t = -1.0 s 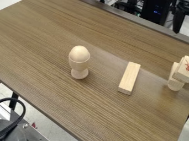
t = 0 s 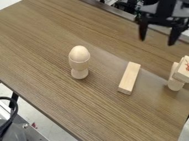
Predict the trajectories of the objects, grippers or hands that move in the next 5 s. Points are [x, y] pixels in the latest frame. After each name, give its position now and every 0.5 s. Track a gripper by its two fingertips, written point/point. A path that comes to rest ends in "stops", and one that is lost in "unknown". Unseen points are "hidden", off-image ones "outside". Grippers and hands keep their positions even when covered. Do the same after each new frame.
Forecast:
flat rectangular wooden block: [129, 78] [129, 78] [129, 78] [129, 78] [129, 78] [130, 78] [131, 77] [151, 37] [172, 27] [188, 37] [188, 48]
black robot gripper: [142, 41]/[170, 46] [131, 53]/[157, 60] [119, 66]/[143, 74] [114, 74]/[137, 82] [114, 78]/[137, 86] [116, 79]/[138, 87] [122, 77]/[138, 82] [141, 40]/[159, 45] [161, 31]/[178, 35] [176, 40]/[188, 45] [178, 49]/[188, 54]

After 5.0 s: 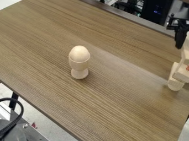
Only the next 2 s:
flat rectangular wooden block: [188, 48] [188, 54] [188, 59] stops
black robot gripper: [178, 49]/[188, 54] [179, 55]/[188, 60] [178, 59]/[188, 64] stops

